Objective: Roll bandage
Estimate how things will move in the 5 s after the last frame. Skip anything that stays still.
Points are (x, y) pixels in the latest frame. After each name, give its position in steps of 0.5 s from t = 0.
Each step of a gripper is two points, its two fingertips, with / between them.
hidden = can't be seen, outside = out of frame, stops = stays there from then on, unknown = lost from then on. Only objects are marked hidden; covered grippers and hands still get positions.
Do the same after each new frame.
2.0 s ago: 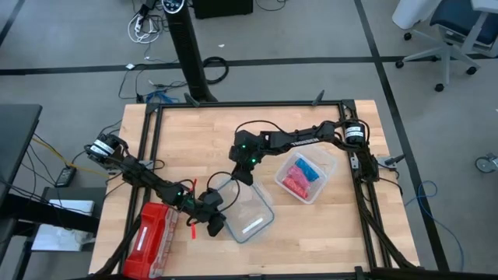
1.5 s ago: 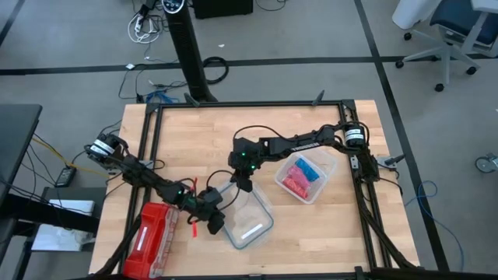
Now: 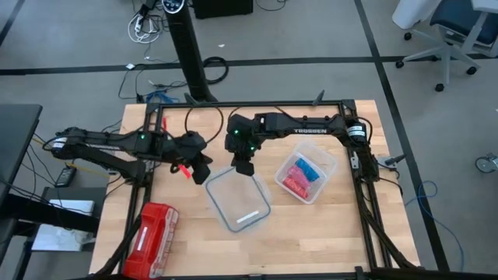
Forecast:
clear lid with blue rim: (238, 199) (237, 194) (236, 190) (236, 187) (236, 184) (234, 170) (231, 158) (233, 169) (233, 170) (228, 168) (222, 174)
clear plastic container: (307, 172) (307, 172) (307, 172) (307, 172) (307, 172) (307, 172) (307, 172) (307, 172) (304, 171) (289, 167) (280, 163)
blue bandage roll: (307, 170) (307, 170) (307, 170) (307, 170) (307, 170) (307, 170) (307, 170) (307, 170) (303, 169) (287, 165) (281, 160)
pink bandage roll: (299, 177) (299, 177) (299, 177) (299, 177) (299, 177) (299, 177) (299, 177) (299, 177) (295, 177) (279, 174) (273, 169)
red bandage roll: (295, 187) (295, 187) (295, 187) (295, 187) (295, 187) (295, 187) (295, 187) (295, 187) (292, 187) (275, 182) (270, 178)
robot's right gripper: (232, 166)/(232, 166) (232, 161)/(232, 161) (230, 159)/(230, 159) (228, 158)/(228, 158) (228, 157)/(228, 156) (258, 147)/(260, 143) (281, 162)/(282, 159) (288, 173)/(290, 170) (299, 171)/(301, 170) (277, 167)/(277, 167) (270, 155)/(270, 155)

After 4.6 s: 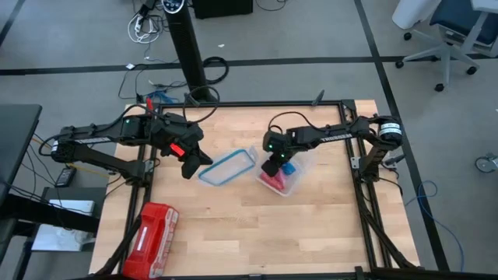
clear lid with blue rim: (227, 167) (221, 176) (223, 187) stops
clear plastic container: (286, 166) (279, 163) (279, 163) (279, 163) (279, 163) (279, 163) (279, 166) (283, 170) (284, 173) (279, 173) (276, 173)
blue bandage roll: (284, 164) (280, 159) (280, 159) (280, 159) (280, 159) (280, 159) (279, 163) (282, 166) (281, 168) (277, 170) (275, 172)
pink bandage roll: (275, 173) (272, 168) (272, 168) (272, 168) (272, 168) (272, 168) (273, 173) (282, 176) (285, 179) (278, 181) (274, 183)
red bandage roll: (272, 181) (270, 177) (270, 177) (270, 177) (270, 177) (270, 177) (271, 183) (287, 186) (292, 188) (283, 190) (278, 193)
robot's left gripper: (212, 162)/(212, 162) (209, 171)/(209, 171) (208, 176)/(208, 176) stops
robot's right gripper: (273, 164)/(273, 164) (272, 153)/(272, 152) (284, 129)/(284, 129) (281, 138)/(283, 136) (297, 146)/(302, 140) (293, 146)/(296, 142) (289, 150)/(289, 147) (286, 149)/(285, 146) (281, 154)/(280, 150) (274, 158)/(275, 155) (272, 151)/(273, 148)

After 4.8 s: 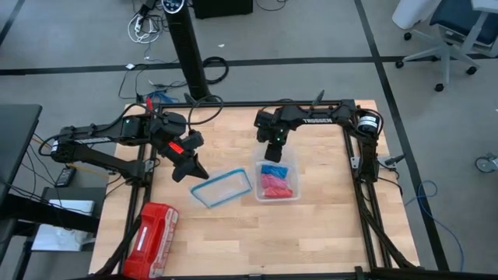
clear lid with blue rim: (221, 187) (220, 193) (236, 193) (257, 191) (264, 187) (272, 182) (276, 175) (276, 167) (279, 161) (282, 157) (286, 153)
clear plastic container: (276, 173) (276, 175) (275, 175) (275, 175) (276, 175) (276, 174) (277, 172) (279, 167) (279, 160) (278, 153) (278, 145)
blue bandage roll: (275, 171) (275, 172) (275, 173) (275, 173) (275, 172) (275, 171) (276, 168) (278, 162) (278, 155) (277, 148) (276, 141)
pink bandage roll: (274, 182) (274, 183) (274, 184) (274, 184) (274, 183) (275, 182) (276, 179) (277, 173) (277, 166) (277, 158) (276, 151)
red bandage roll: (278, 192) (277, 194) (277, 194) (277, 194) (278, 194) (279, 193) (280, 190) (280, 183) (280, 176) (280, 168) (280, 160)
robot's left gripper: (208, 178)/(208, 178) (205, 182)/(205, 182) (216, 178)/(216, 178) (242, 179)/(242, 179) (251, 162)/(251, 162) (252, 155)/(252, 155) (259, 147)/(259, 147) (254, 147)/(254, 147) (253, 142)/(253, 142) (256, 143)/(256, 143) (266, 132)/(266, 132)
robot's right gripper: (272, 153)/(273, 150) (271, 151)/(272, 148) (276, 143)/(277, 140) (294, 141)/(295, 137) (296, 154)/(298, 150) (294, 158)/(297, 155) (297, 168)/(300, 166) (316, 157)/(320, 155) (313, 163)/(315, 163) (313, 143)/(315, 143) (307, 133)/(308, 133)

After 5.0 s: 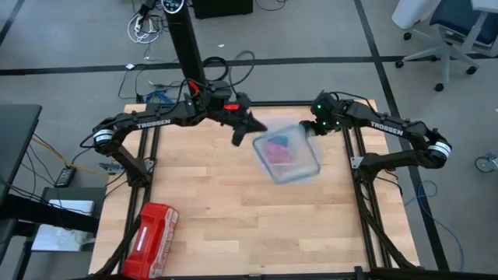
clear lid with blue rim: (286, 153) (283, 132) (276, 135) (272, 143) (268, 148) (259, 150) (251, 151) (247, 151) (252, 144) (258, 134) (258, 133)
clear plastic container: (278, 145) (275, 141) (267, 146) (260, 158) (255, 166) stops
blue bandage roll: (276, 141) (274, 138) (265, 143) (258, 155) (255, 163) stops
pink bandage roll: (276, 151) (274, 148) (268, 153) (260, 165) (254, 173) stops
red bandage roll: (280, 160) (277, 156) (274, 162) (266, 174) (258, 184) stops
robot's left gripper: (266, 132)/(266, 132) (266, 116)/(266, 116) (261, 122)/(261, 122) (255, 126)/(255, 126) (249, 126)/(249, 126) (245, 135)/(245, 135) (240, 128)/(240, 128) (233, 127)/(233, 127) (235, 120)/(235, 120) (236, 113)/(236, 113) (237, 112)/(237, 112)
robot's right gripper: (307, 133)/(308, 133) (296, 129)/(297, 129) (283, 133)/(284, 132) (279, 150)/(279, 150) (279, 158)/(279, 158) (284, 141)/(285, 140) (284, 138)/(285, 135) (279, 141)/(278, 138) (283, 132)/(282, 129) (289, 122)/(288, 119) (294, 116)/(292, 113)

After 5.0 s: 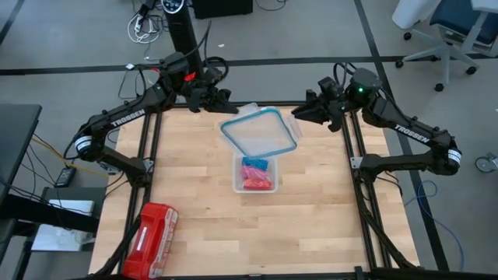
clear lid with blue rim: (258, 133) (261, 135) (250, 133) (257, 137) (264, 142) (265, 147) (256, 153) (247, 159) (249, 162) (253, 165) (259, 164)
robot's left gripper: (237, 112)/(237, 112) (240, 108)/(240, 108) (244, 99)/(244, 99) (245, 103)/(244, 104) (240, 98)/(240, 104) (227, 98)/(228, 108) (223, 105)/(226, 115) (234, 106)/(238, 116) (232, 122)/(234, 130) (232, 128)/(234, 135) (232, 130)/(234, 138)
robot's right gripper: (294, 116)/(292, 113) (294, 124)/(291, 120) (280, 127)/(279, 126) (280, 129)/(280, 129) (286, 129)/(285, 129) (289, 133)/(289, 133) (277, 141)/(277, 141) (264, 144)/(264, 144) (267, 149)/(267, 149) (274, 151)/(275, 151) (281, 150)/(282, 150)

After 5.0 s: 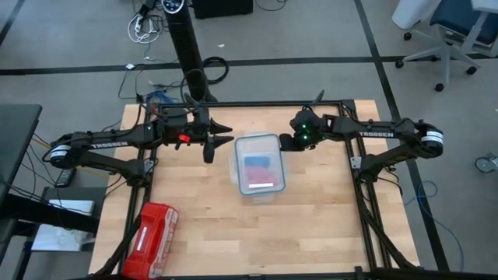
clear lid with blue rim: (259, 164) (258, 166) (255, 165) (254, 165) (254, 165) (254, 165) (254, 163) (252, 162) stops
clear plastic container: (258, 166) (257, 166) (255, 166) (254, 166) (254, 166) (254, 166) (254, 165) (252, 163) stops
blue bandage roll: (257, 162) (254, 161) (252, 161) (251, 161) (251, 161) (251, 161) (251, 161) (249, 160) (246, 159) stops
pink bandage roll: (258, 173) (256, 172) (254, 172) (254, 172) (254, 172) (254, 172) (253, 171) (251, 170) stops
robot's left gripper: (232, 130)/(234, 138) (233, 133)/(234, 140) (234, 139)/(235, 146) (227, 147)/(229, 154) (226, 144)/(230, 149) (225, 140)/(229, 144) (226, 144)/(230, 148) (227, 148)/(230, 152) (230, 149)/(232, 154) (232, 150)/(234, 155) (230, 156)/(232, 161)
robot's right gripper: (281, 150)/(282, 150) (278, 148)/(281, 148) (275, 141)/(278, 142) (275, 142)/(277, 141) (284, 175)/(284, 172) (289, 190)/(289, 188) (285, 187)/(286, 185) (286, 172)/(286, 171) (283, 159)/(284, 159) (276, 158)/(276, 158) (270, 166)/(270, 165)

